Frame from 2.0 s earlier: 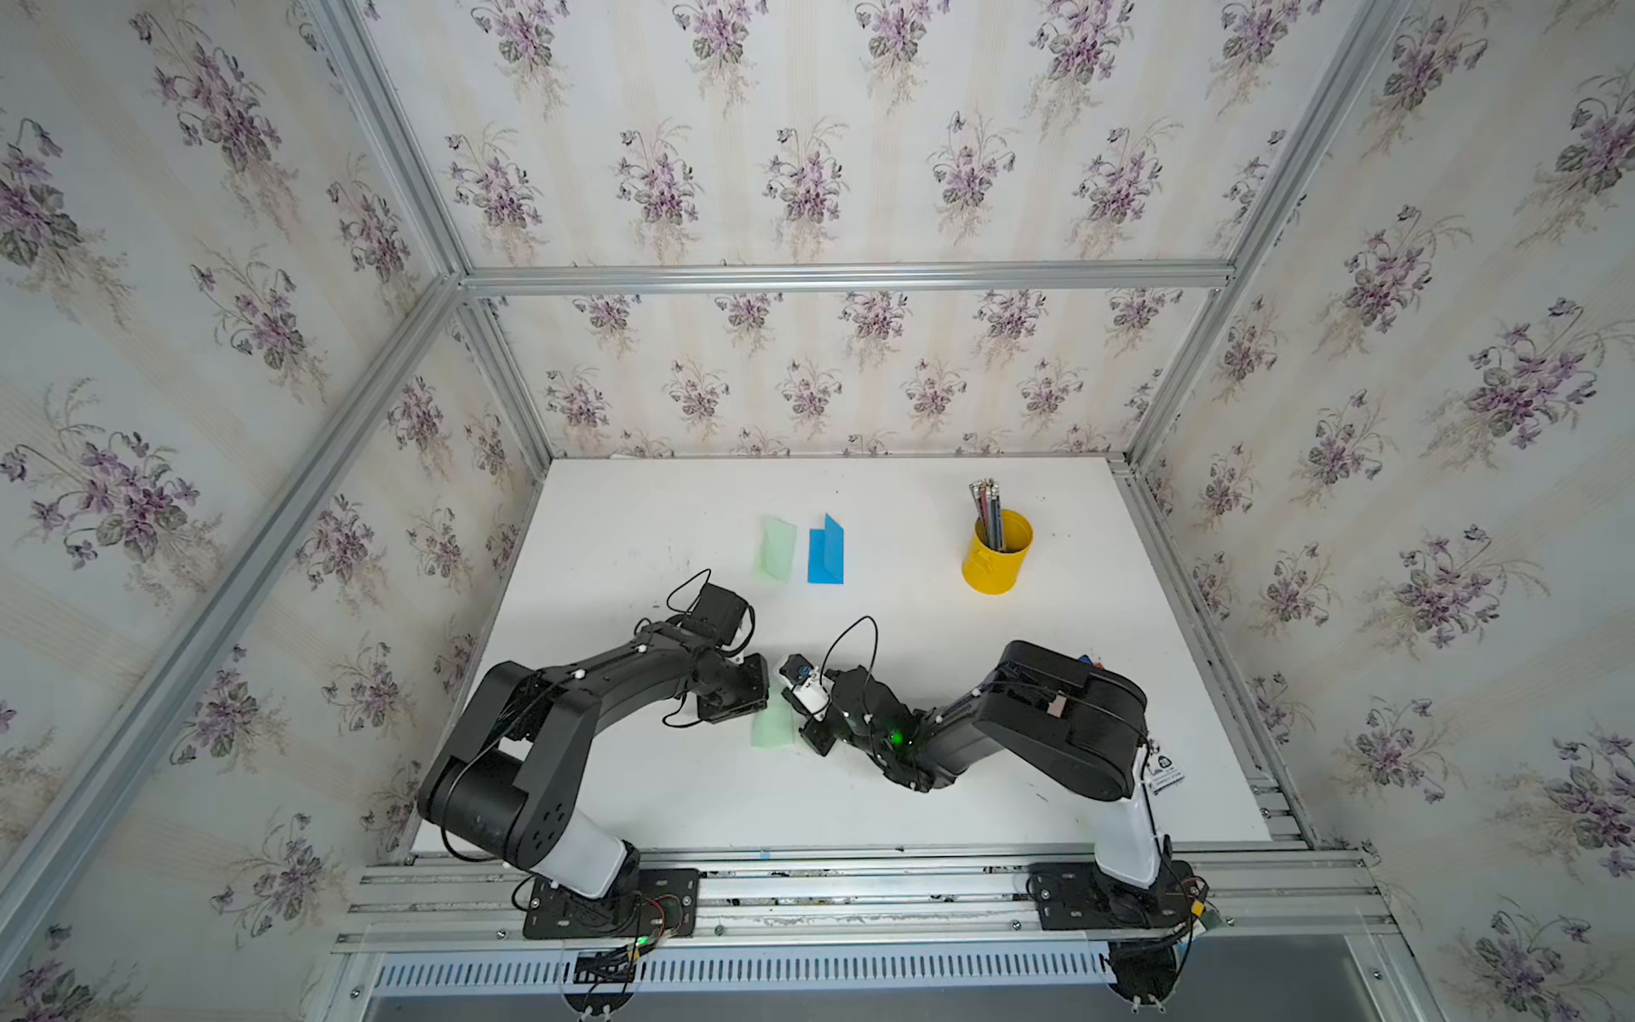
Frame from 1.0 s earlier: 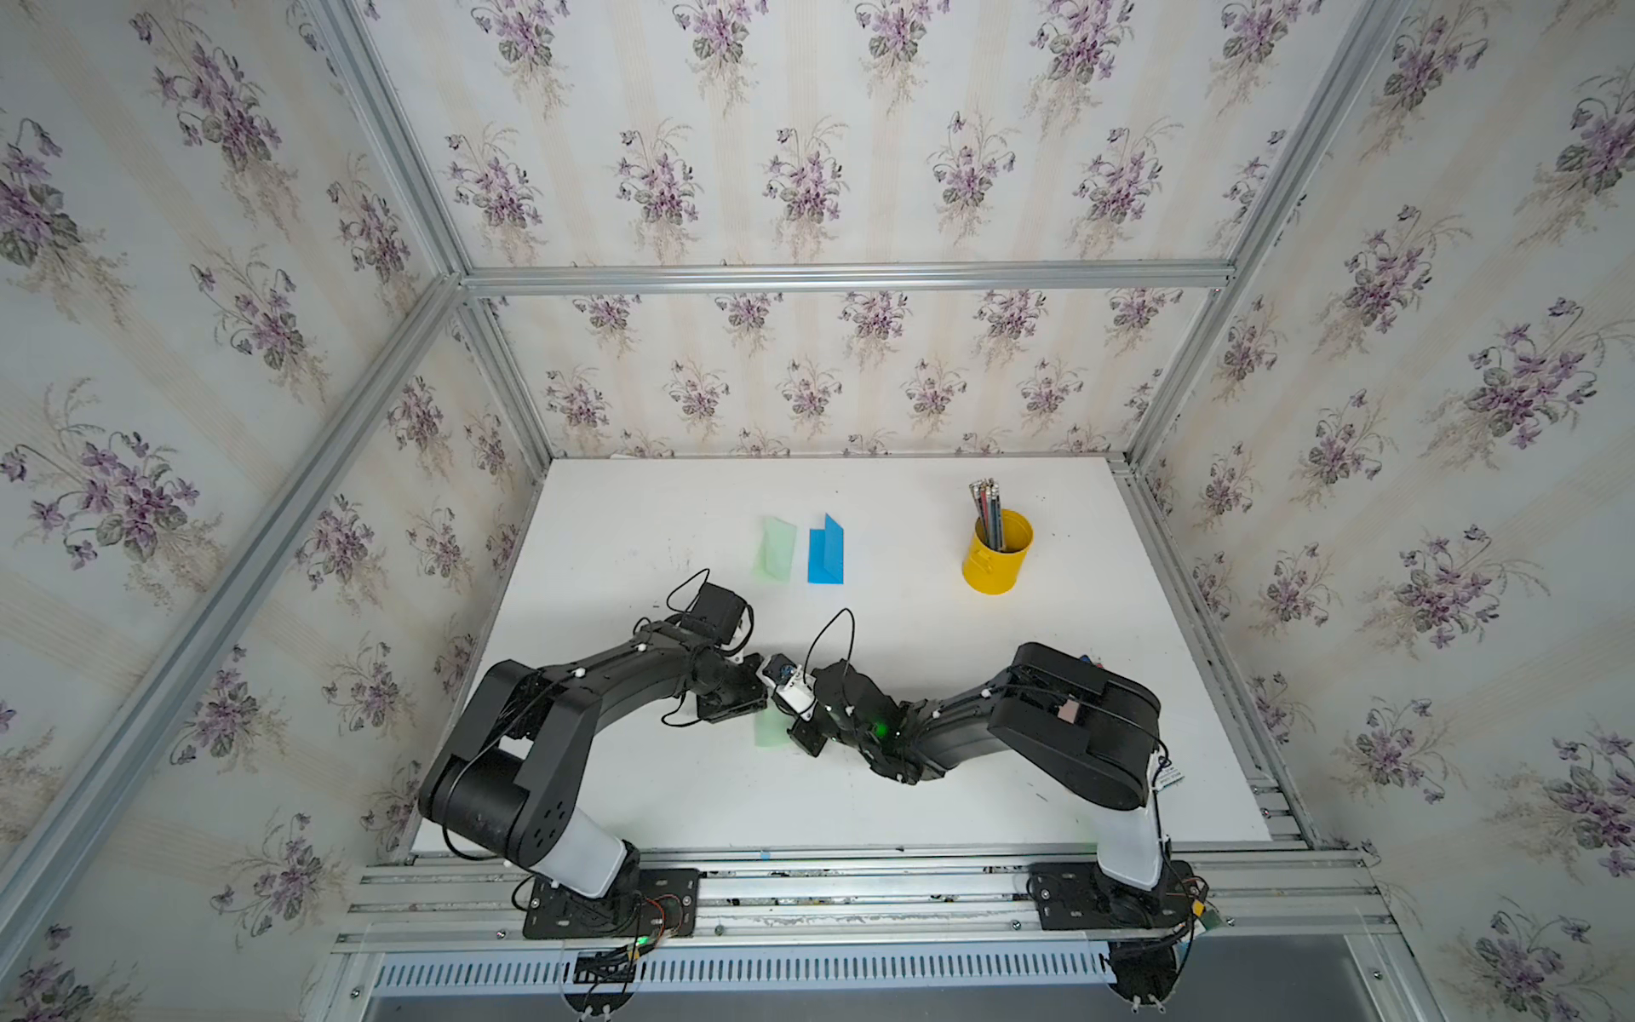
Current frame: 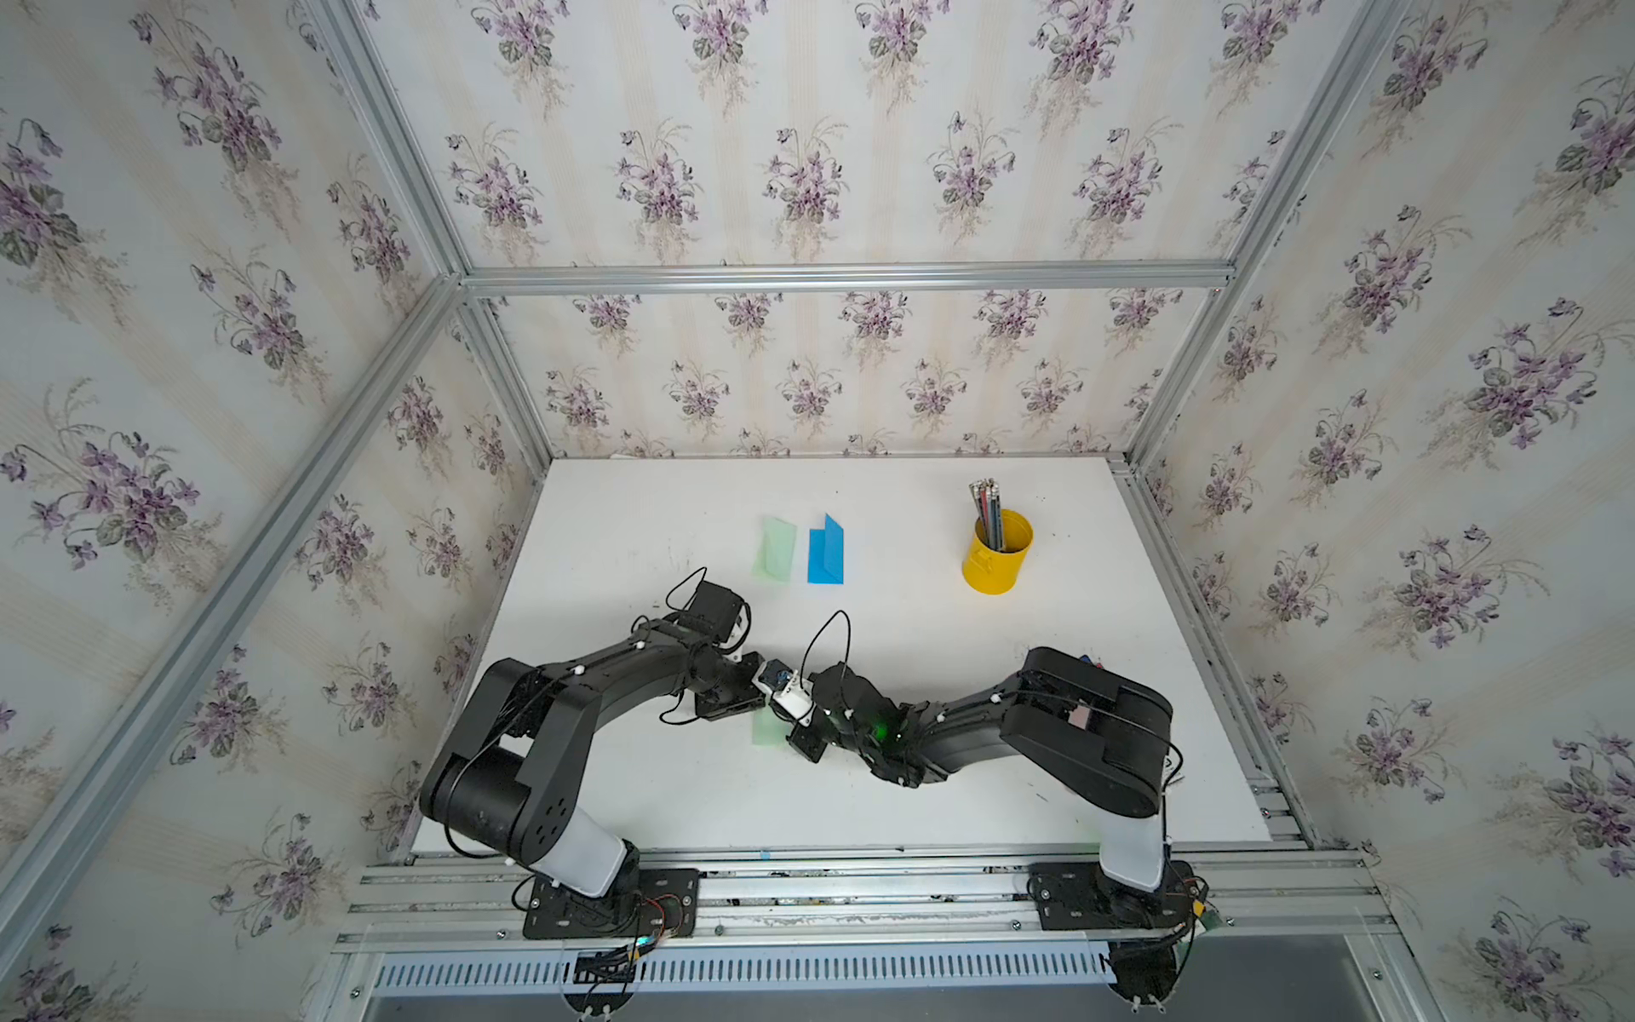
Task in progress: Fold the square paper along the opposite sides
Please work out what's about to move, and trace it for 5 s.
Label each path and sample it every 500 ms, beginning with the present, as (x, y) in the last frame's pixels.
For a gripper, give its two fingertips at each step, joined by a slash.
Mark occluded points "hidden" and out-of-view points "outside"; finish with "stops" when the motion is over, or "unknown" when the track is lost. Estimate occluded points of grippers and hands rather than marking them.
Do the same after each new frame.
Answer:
robot's right gripper: (769, 703)/(770, 702) (790, 725)/(791, 724) (761, 708)/(762, 707) (763, 725)/(764, 723) (768, 728)/(768, 727) (776, 734)/(777, 733) (781, 739)/(782, 737) (793, 739)/(793, 738) (768, 675)/(769, 674) (770, 668)/(771, 667) (788, 659)/(789, 658)

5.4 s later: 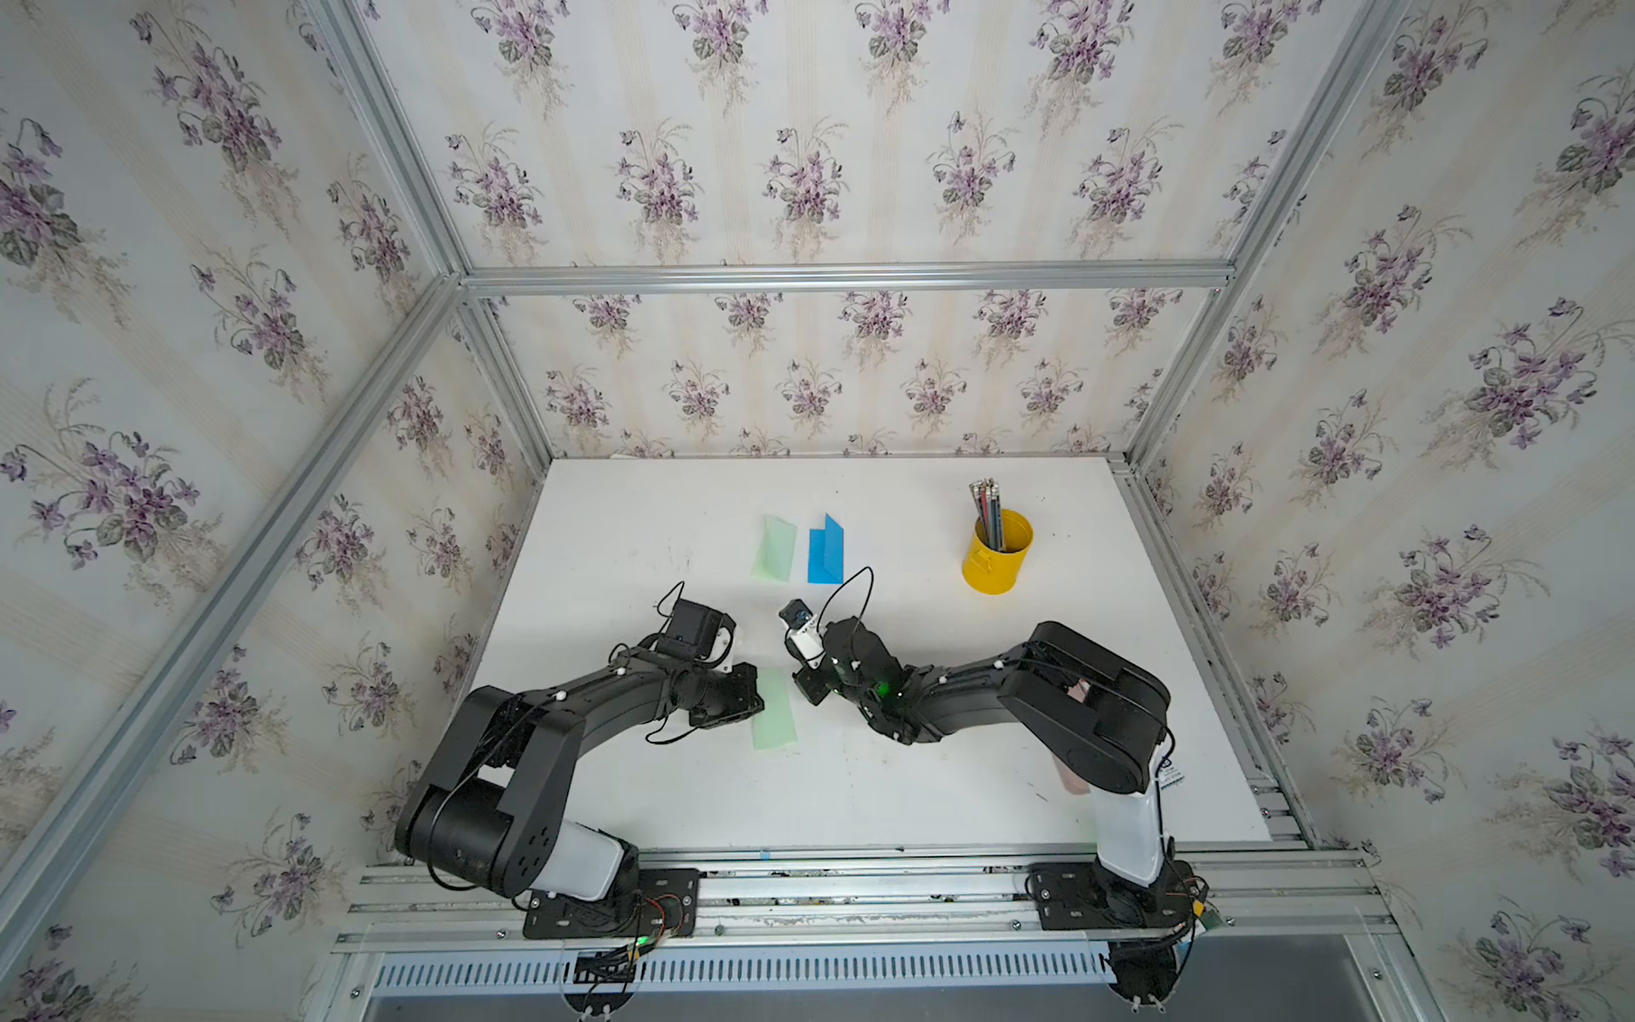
light green folded paper: (772, 713) (769, 713) (769, 713) (769, 713) (769, 713) (776, 703) (794, 679) (812, 656) (824, 642) stops
robot's left gripper: (759, 709)/(759, 709) (758, 709)/(758, 709) (757, 710)/(757, 710) (757, 710)/(757, 710) (757, 710)/(757, 710) (757, 709)/(757, 709) (757, 709)/(757, 709) (803, 639)/(803, 639) (813, 639)/(828, 637) (797, 592)/(837, 587) (675, 573)/(735, 586)
robot's right gripper: (784, 645)/(784, 644) (781, 682)/(782, 681) (794, 684)/(795, 683) (774, 717)/(774, 716) (779, 733)/(780, 732) (784, 740)/(784, 739) (796, 746)/(797, 745) (843, 663)/(844, 662) (861, 652)/(862, 651) (840, 624)/(877, 596) (977, 577)/(1040, 567)

